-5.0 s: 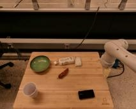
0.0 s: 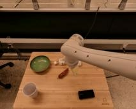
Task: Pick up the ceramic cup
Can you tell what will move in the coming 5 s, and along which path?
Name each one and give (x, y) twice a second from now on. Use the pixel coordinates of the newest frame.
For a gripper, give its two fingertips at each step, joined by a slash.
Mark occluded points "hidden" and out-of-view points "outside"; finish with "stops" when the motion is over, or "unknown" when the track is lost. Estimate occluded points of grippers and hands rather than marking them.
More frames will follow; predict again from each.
robot's right gripper: (75, 76)/(65, 63) (70, 77)/(58, 66) (65, 79)/(52, 68) (61, 80)/(48, 71) (57, 82)/(43, 73) (53, 83)/(38, 75) (51, 84)/(36, 77) (50, 85)/(34, 79) (48, 86)/(32, 81) (48, 89)/(31, 85) (49, 93)/(32, 90)

